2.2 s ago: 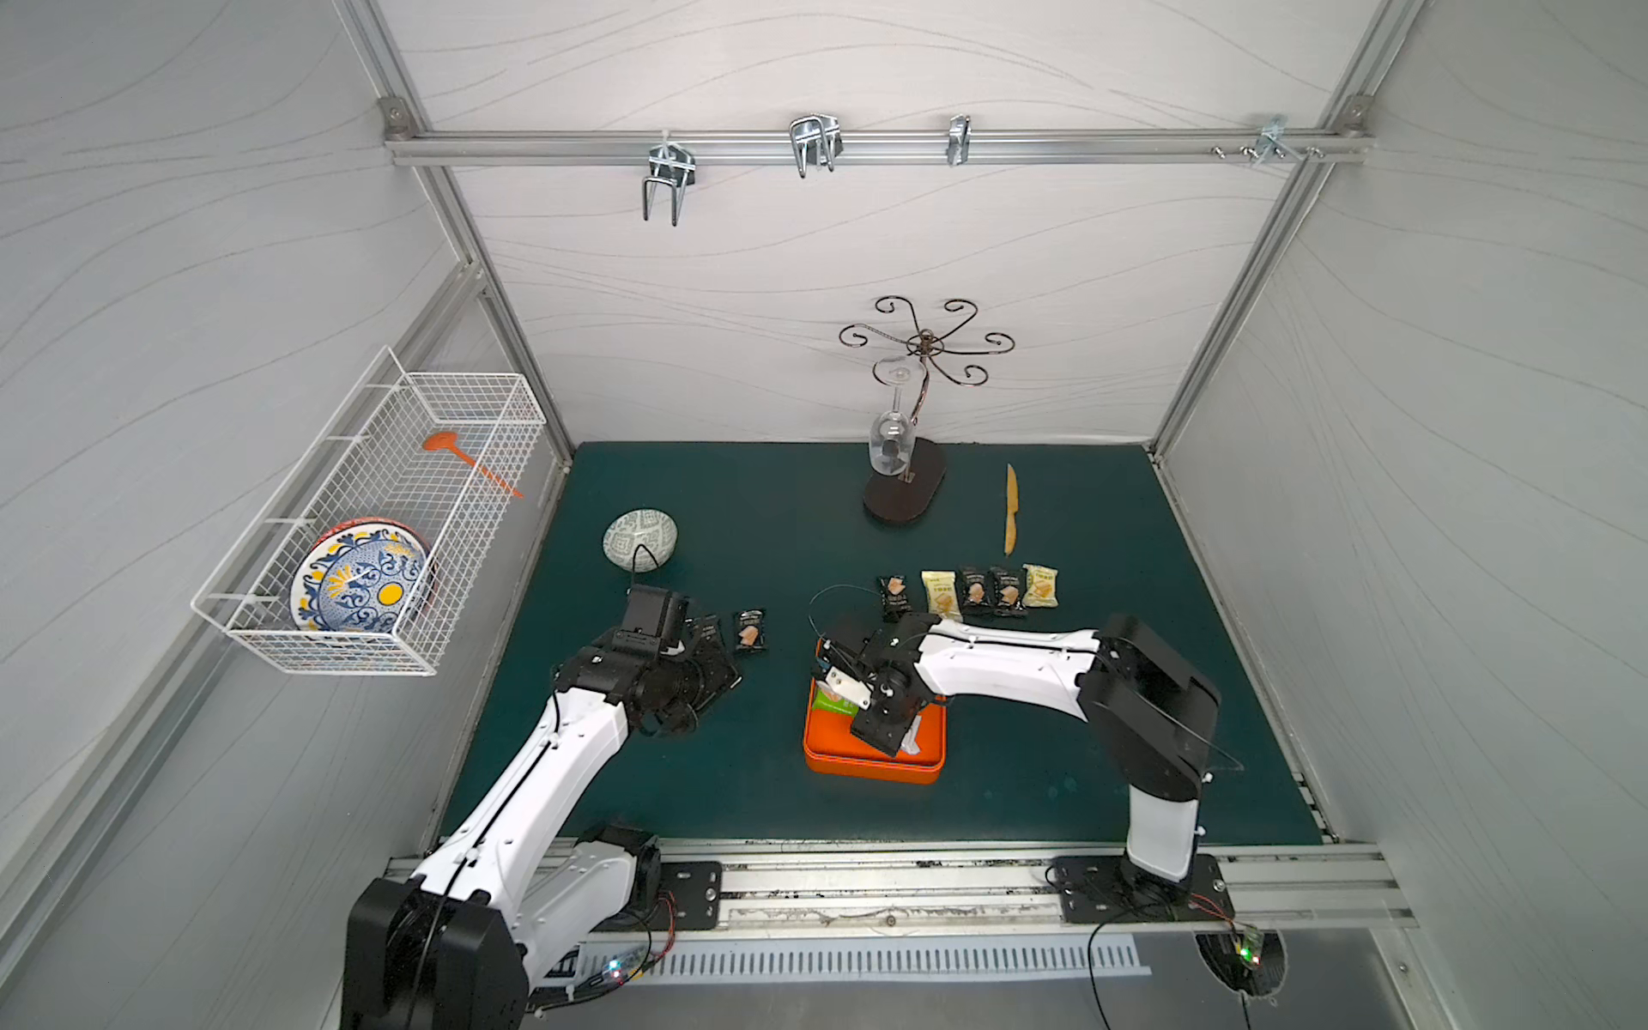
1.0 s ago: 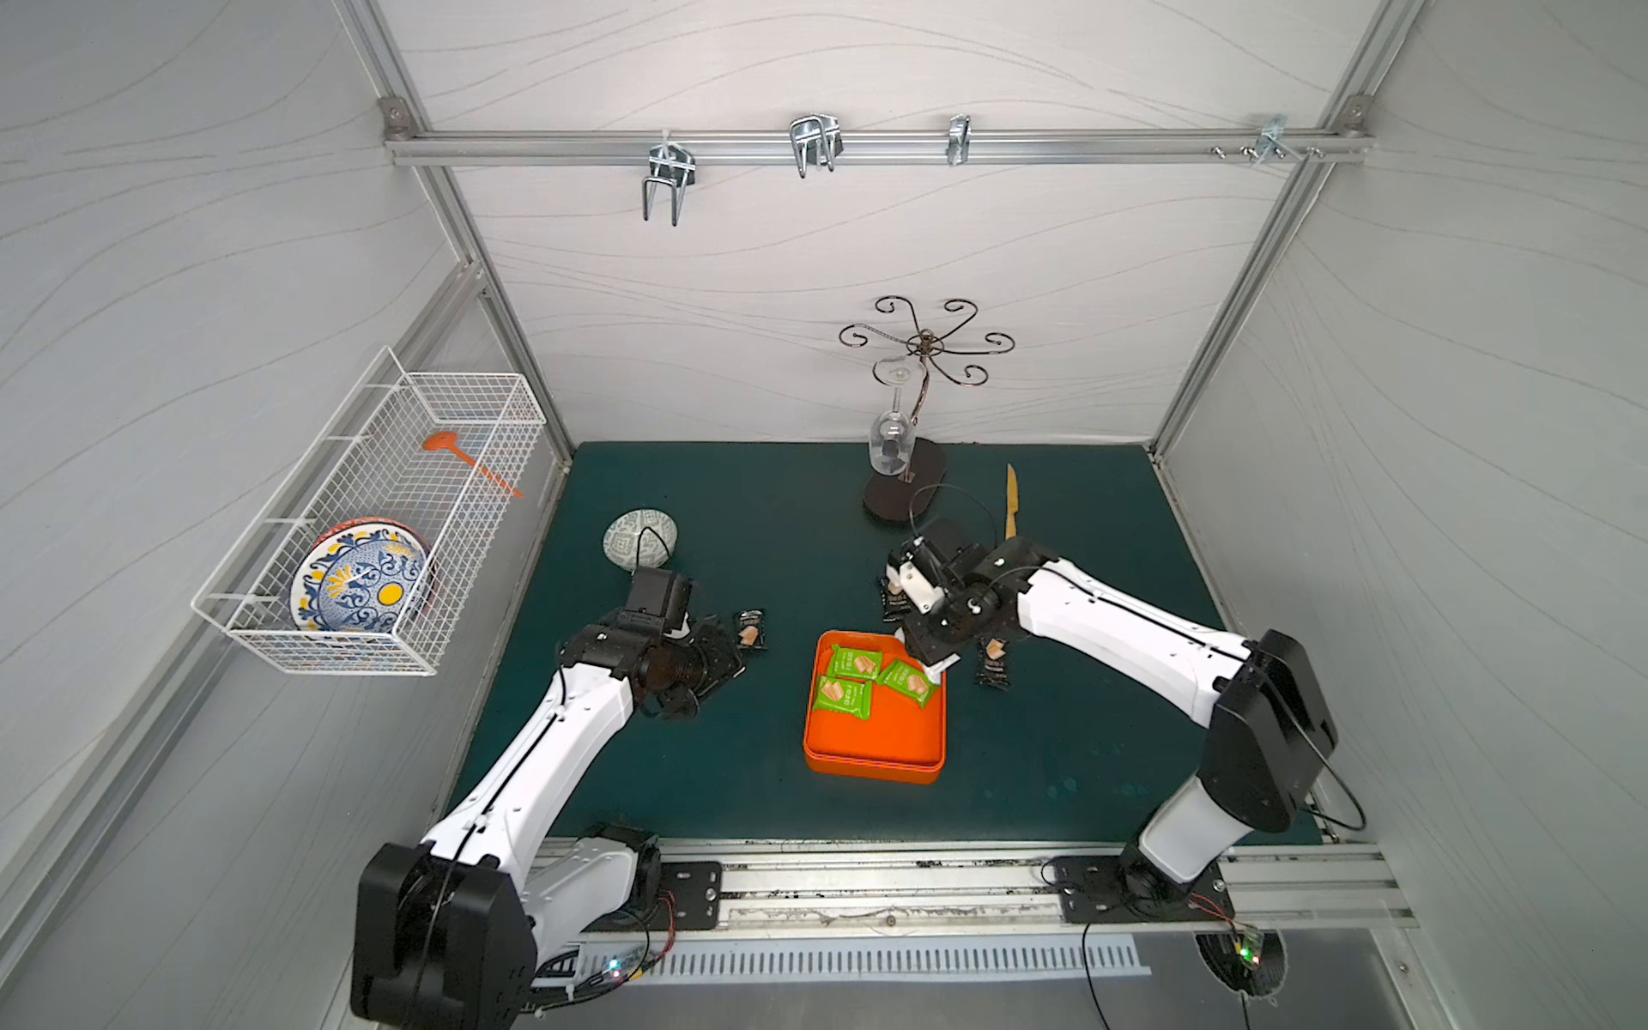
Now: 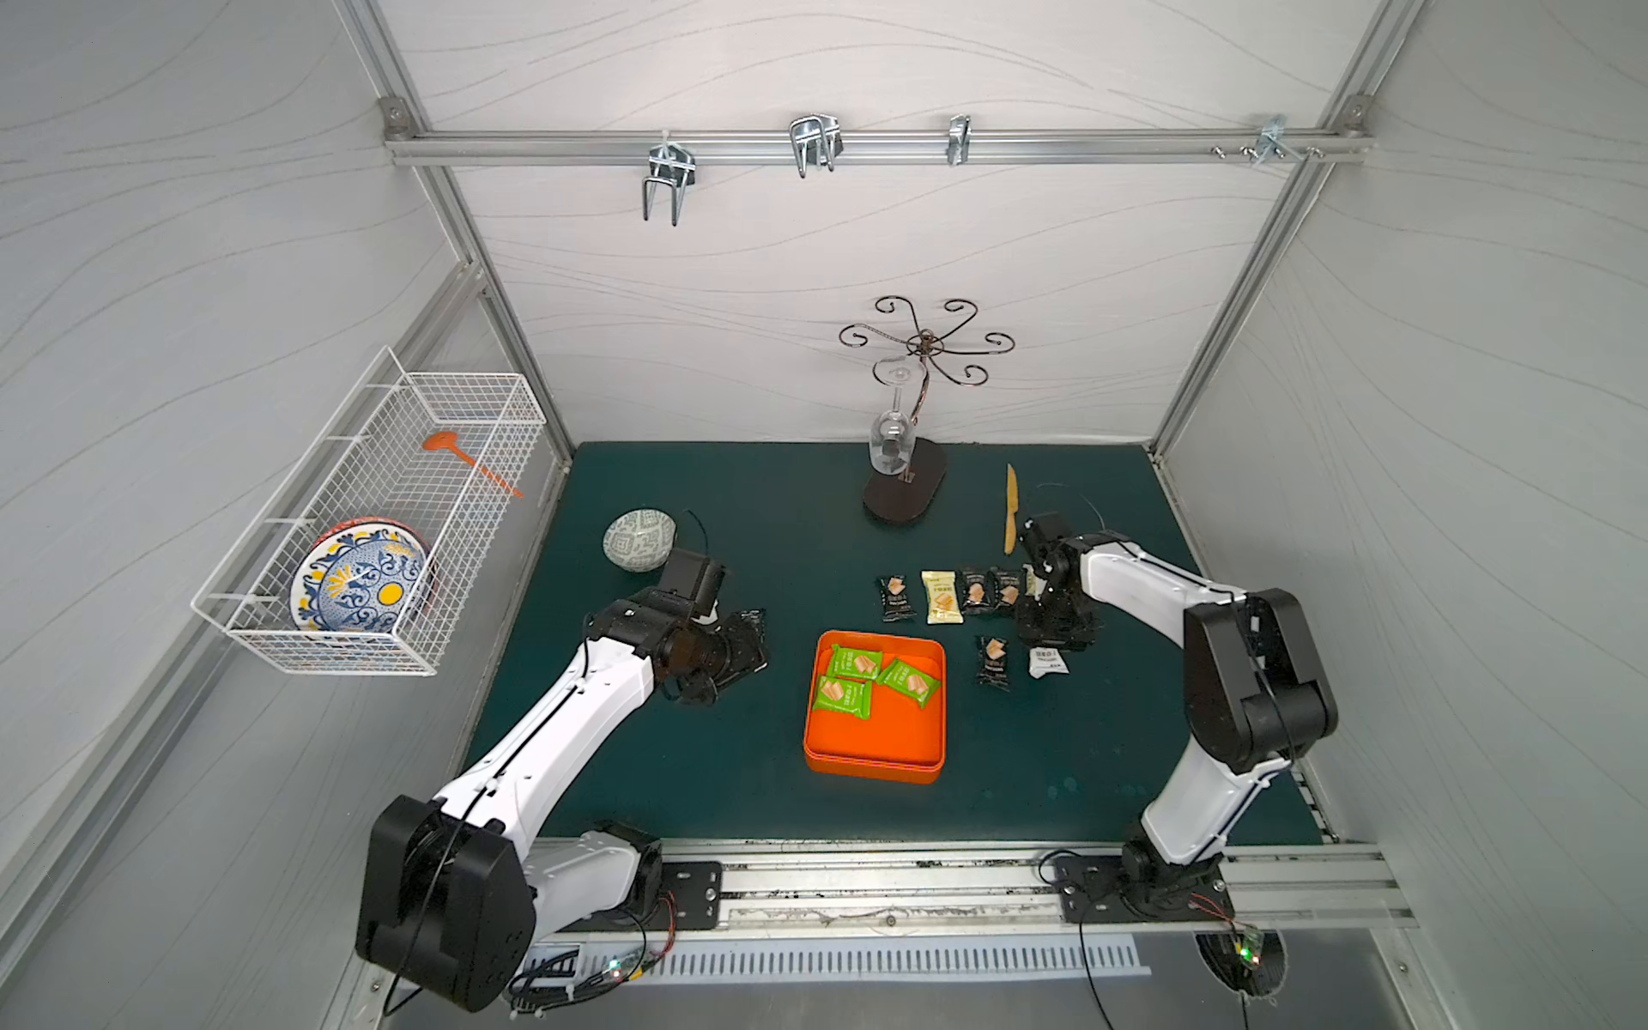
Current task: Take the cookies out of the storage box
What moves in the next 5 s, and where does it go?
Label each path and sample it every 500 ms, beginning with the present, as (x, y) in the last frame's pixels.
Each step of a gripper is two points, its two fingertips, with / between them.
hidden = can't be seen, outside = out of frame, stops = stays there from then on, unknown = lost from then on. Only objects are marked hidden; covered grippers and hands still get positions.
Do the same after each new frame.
left gripper: (726, 690)/(767, 664) (726, 690)/(767, 664) (761, 697)/(799, 673) (821, 697)/(855, 672) (861, 699)/(892, 674) (892, 703)/(920, 679) (898, 703)/(927, 680) stops

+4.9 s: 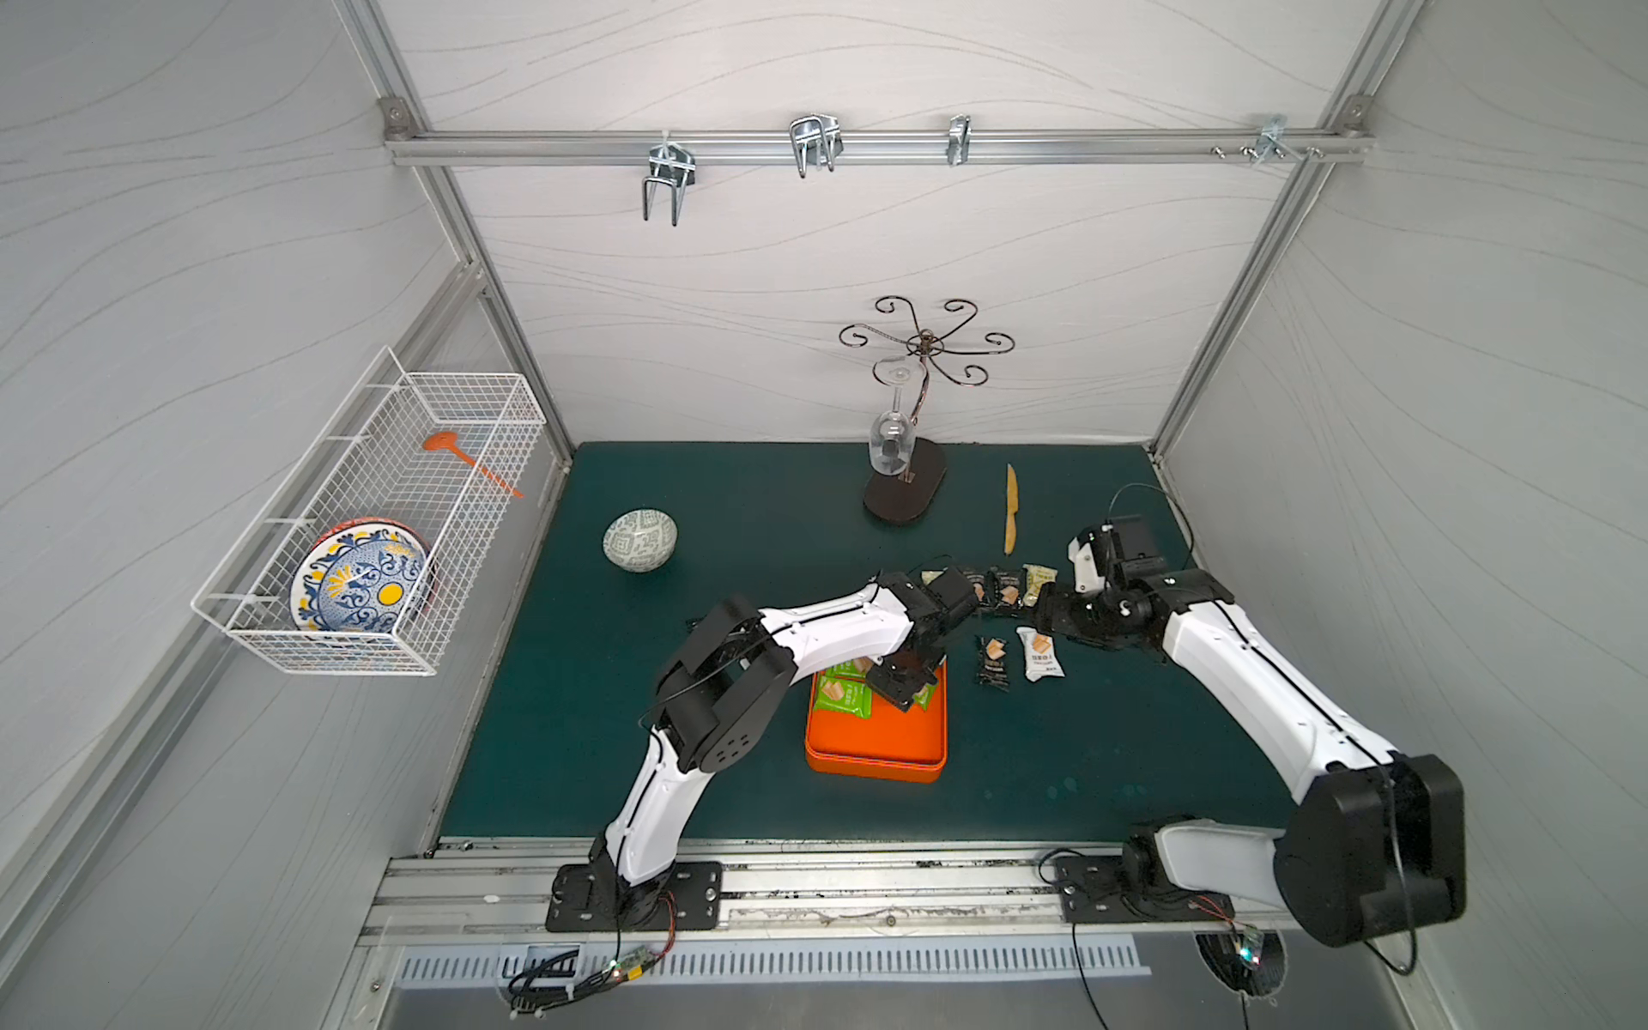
green cookie packet: (909, 680) (909, 685) (913, 689) (914, 690) (914, 690) (914, 690) (912, 692) (909, 689) (868, 654) (785, 599) (794, 604)
left gripper: (904, 708)/(922, 688) (904, 706)/(919, 690) (896, 708)/(921, 686) (891, 713)/(925, 682) (895, 713)/(924, 684) (899, 705)/(916, 688) (899, 702)/(913, 689) (893, 695)/(908, 683) (851, 656)/(864, 643) (772, 597)/(786, 585) (779, 597)/(796, 587)
right gripper: (1038, 621)/(1061, 639) (1038, 618)/(1061, 636) (1038, 618)/(1061, 636) (1038, 618)/(1061, 636) (1038, 618)/(1061, 636) (1038, 618)/(1061, 636) (1038, 616)/(1061, 634) (1037, 613)/(1060, 631) (1024, 606)/(1047, 624) (993, 611)/(1017, 629) (970, 623)/(996, 641)

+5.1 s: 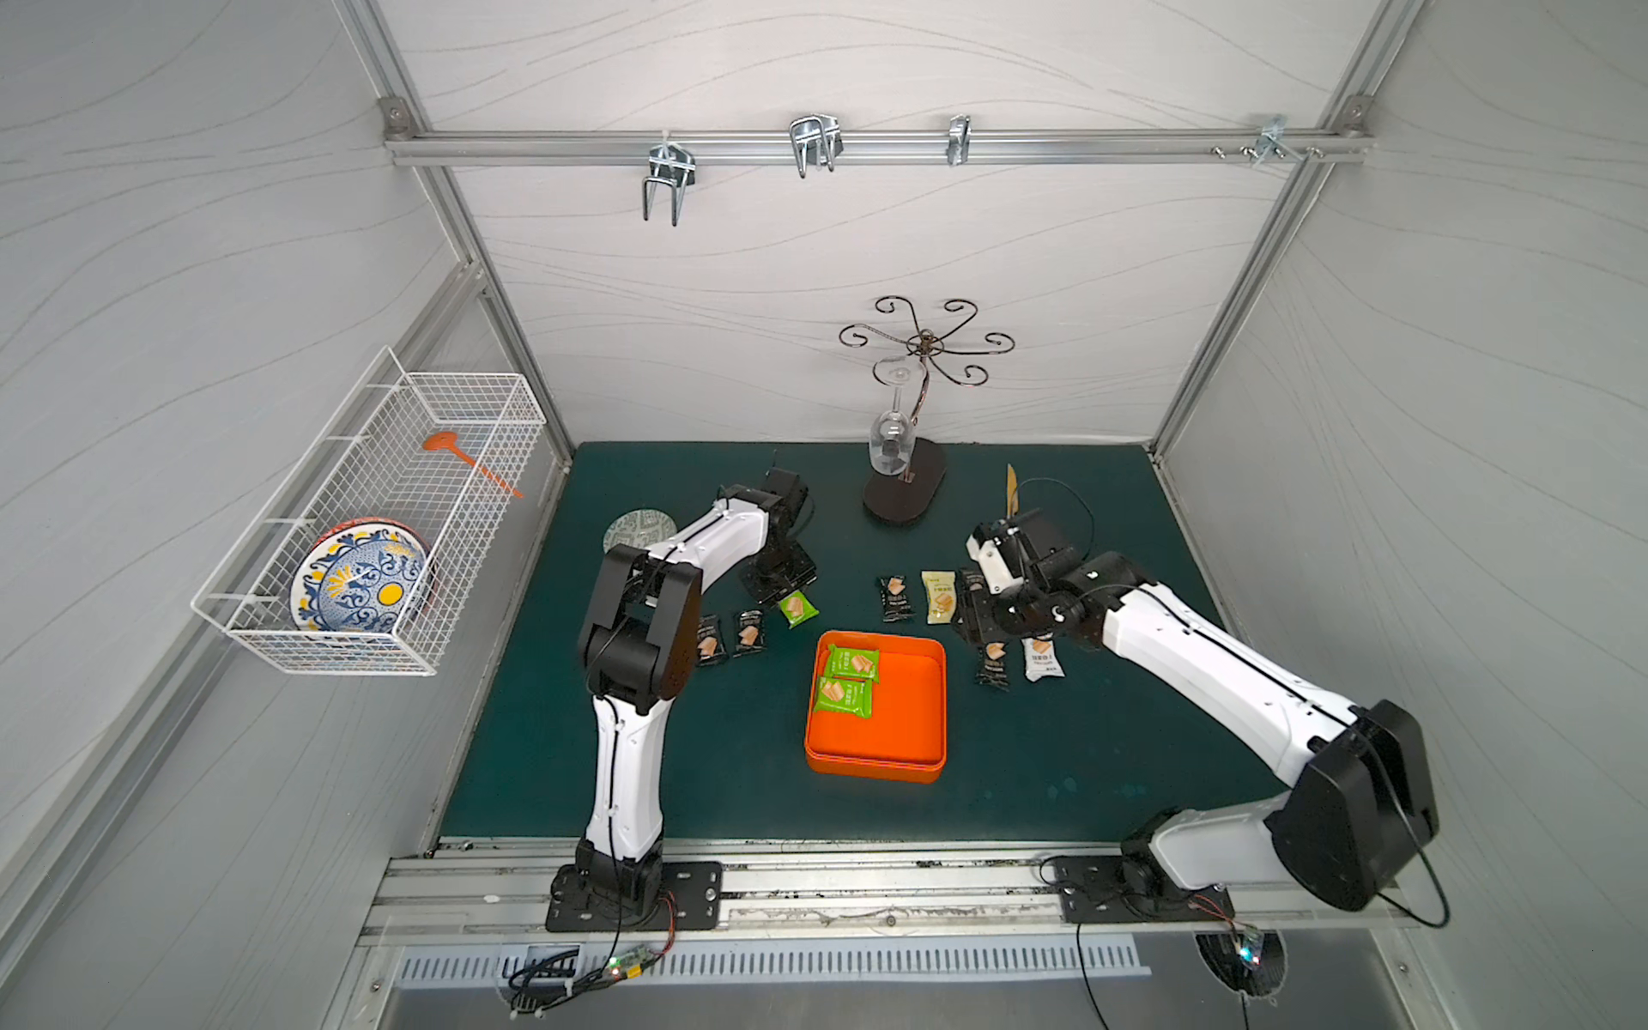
green cookie packet: (842, 695) (842, 695) (842, 695) (842, 695) hidden hidden hidden (851, 708) (873, 694) (929, 640) (990, 659)
left gripper: (780, 597)/(798, 587) (762, 600)/(798, 579) (724, 554)/(765, 520) (699, 593)/(743, 559) (685, 603)/(729, 569) (682, 608)/(726, 574) (681, 611)/(725, 577) (680, 613)/(724, 579) (681, 614)/(727, 580) (685, 619)/(731, 586) (690, 631)/(734, 600)
right gripper: (966, 626)/(991, 644) (878, 667)/(909, 688) (824, 703)/(857, 721) (816, 696)/(853, 711) (819, 703)/(857, 721) (827, 708)/(857, 723) (835, 710)/(857, 721) (843, 711)/(858, 718) (866, 698)/(879, 704) (924, 642)/(937, 646) (984, 647)/(997, 649)

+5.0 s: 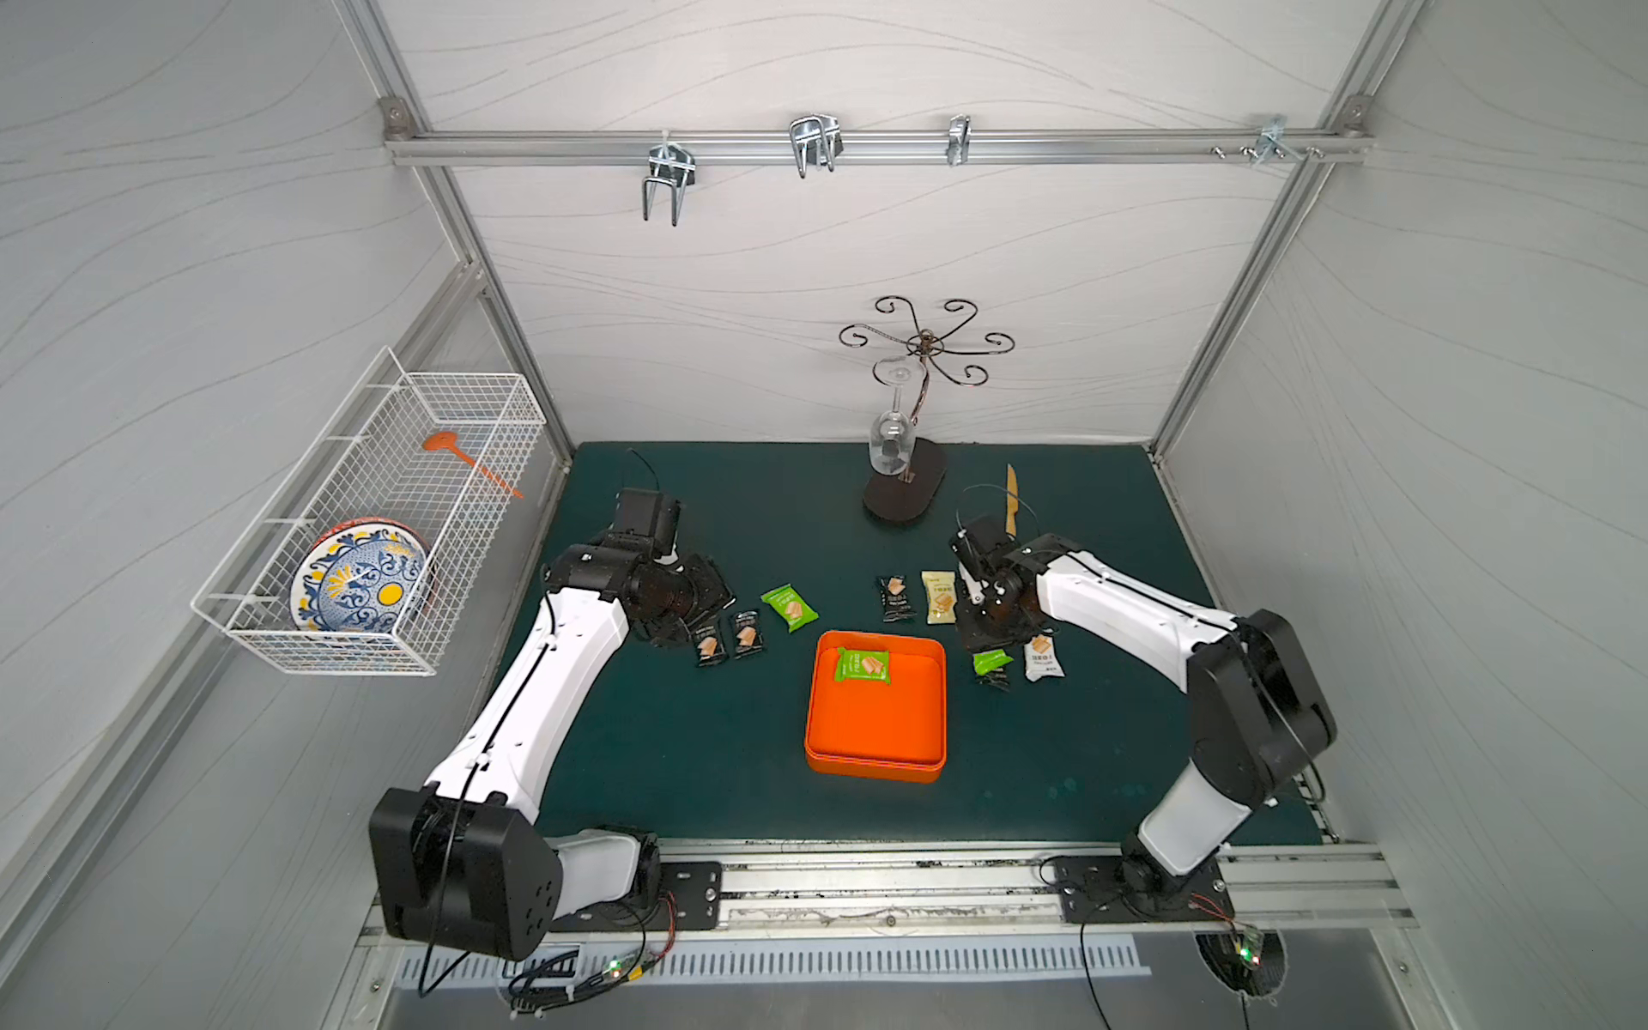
green cookie packet: (991, 659) (968, 662) (960, 662) stops
left gripper: (690, 631)/(734, 600) (690, 636)/(734, 605) (690, 638)/(734, 605) (687, 637)/(731, 606) (668, 647)/(712, 610) stops
right gripper: (986, 646)/(999, 649) (960, 651)/(973, 654) (950, 647)/(971, 652) (924, 642)/(959, 648) (837, 678)/(868, 696) (820, 680)/(852, 701) (815, 683)/(848, 706) (819, 697)/(853, 717) (820, 705)/(858, 722) (827, 700)/(860, 716) (839, 698)/(858, 707)

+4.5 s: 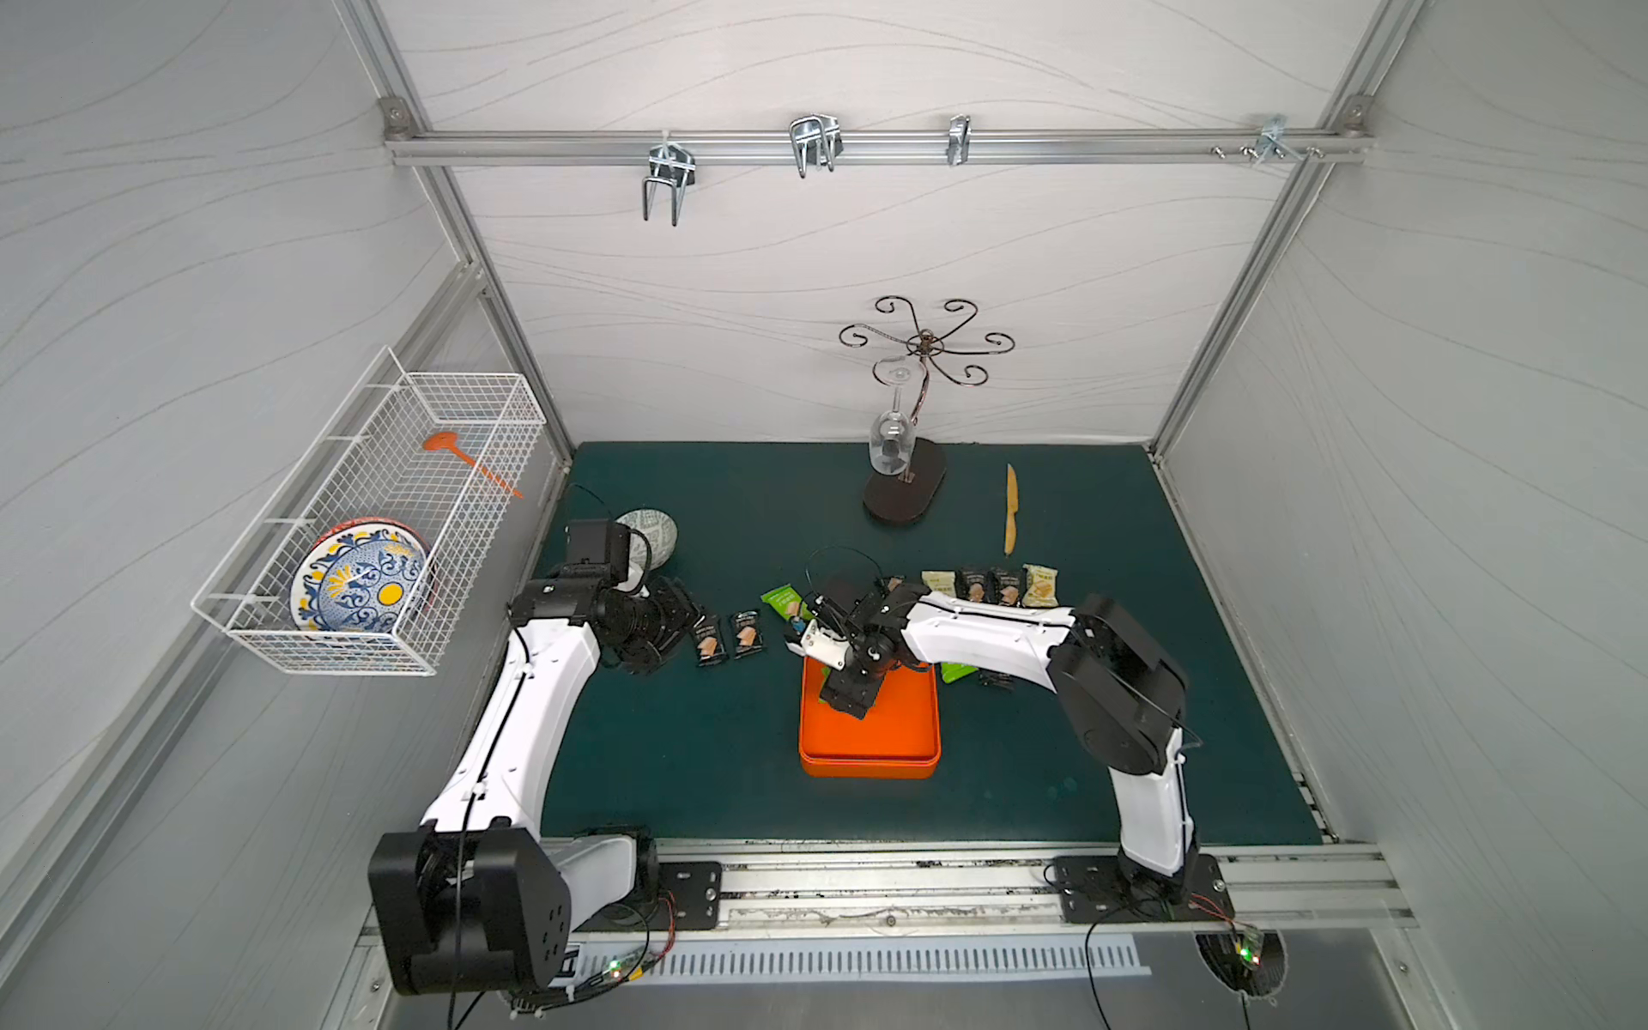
green cookie packet: hidden hidden (845, 677) (847, 657) hidden (1084, 649) stops
left gripper: (659, 651)/(703, 615) (659, 651)/(703, 615) (659, 654)/(703, 617) (668, 657)/(711, 622) (697, 666)/(739, 635) (703, 669)/(744, 639) (700, 667)/(742, 636) (700, 664)/(742, 636) (675, 659)/(718, 626) (651, 661)/(695, 628) (644, 654)/(686, 624)
right gripper: (827, 700)/(860, 716) (839, 698)/(858, 707) (844, 694)/(860, 701) (883, 654)/(899, 661) (1016, 617)/(1032, 621) (1079, 639)/(1094, 641) (1074, 639)/(1102, 646) (999, 618)/(1033, 628) (873, 729)/(899, 747) (845, 739)/(864, 762) (837, 721)/(857, 744)

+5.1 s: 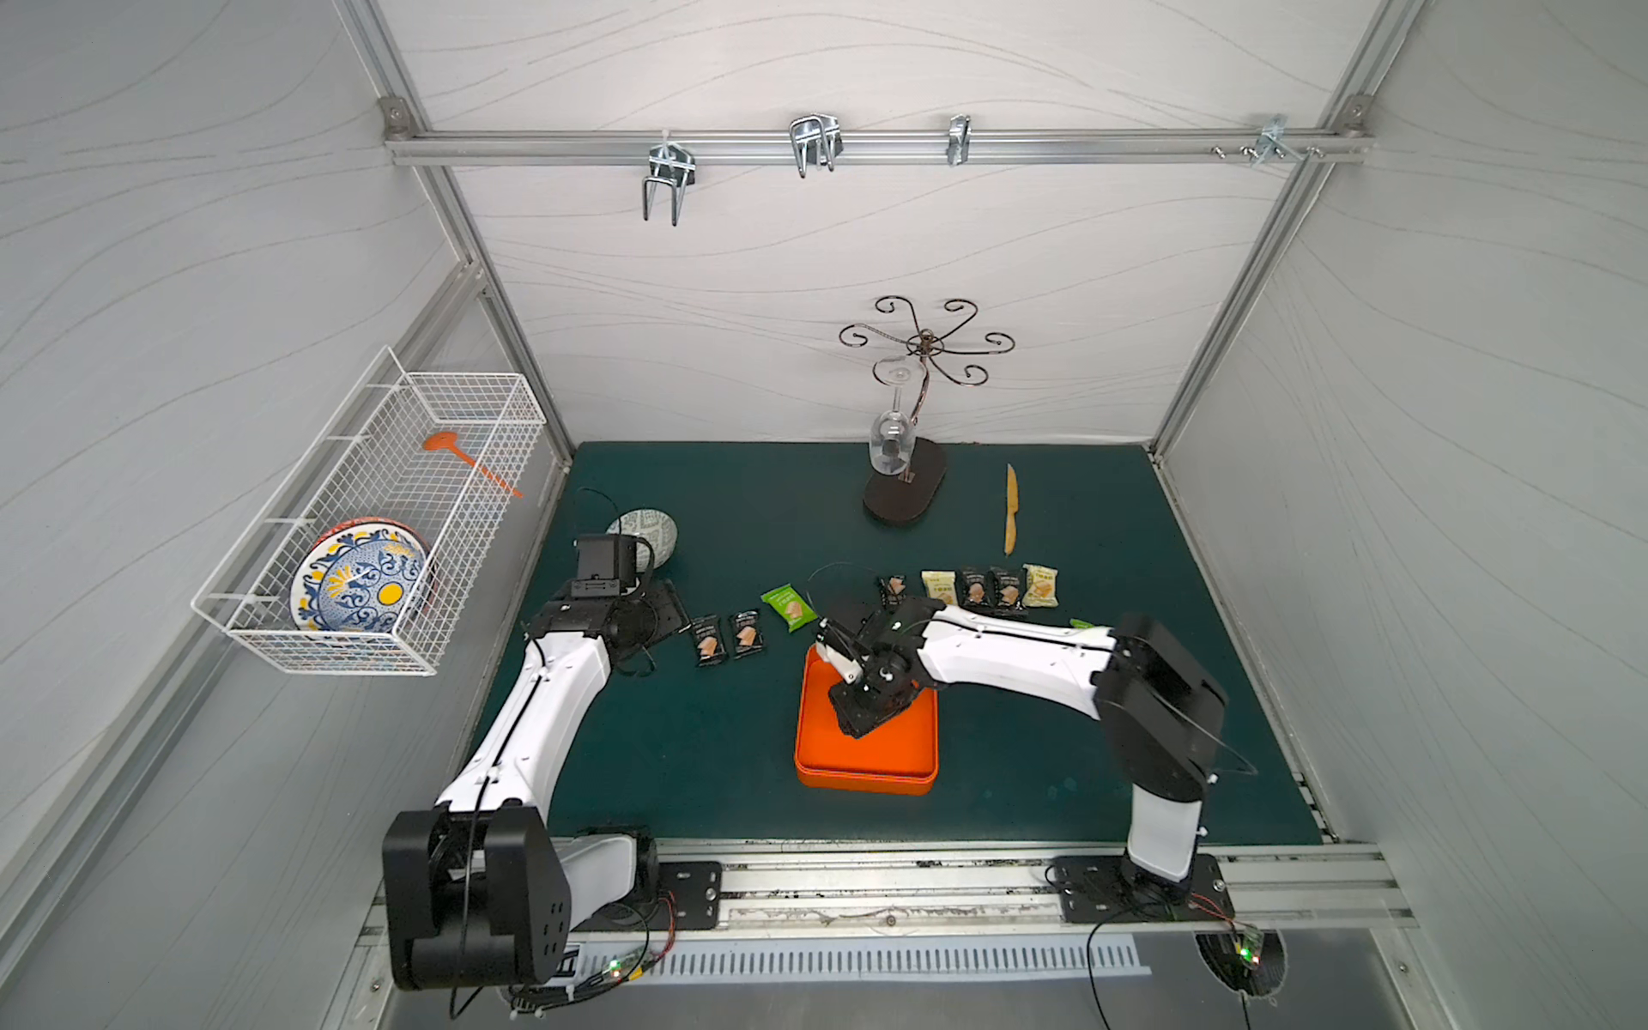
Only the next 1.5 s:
left gripper: (644, 651)/(685, 623) (649, 626)/(685, 613) (658, 616)/(688, 608) (673, 613)/(699, 603)
right gripper: (837, 716)/(857, 739) (1027, 579)/(1058, 587) (1063, 598)/(1083, 613) (1041, 604)/(1059, 620)

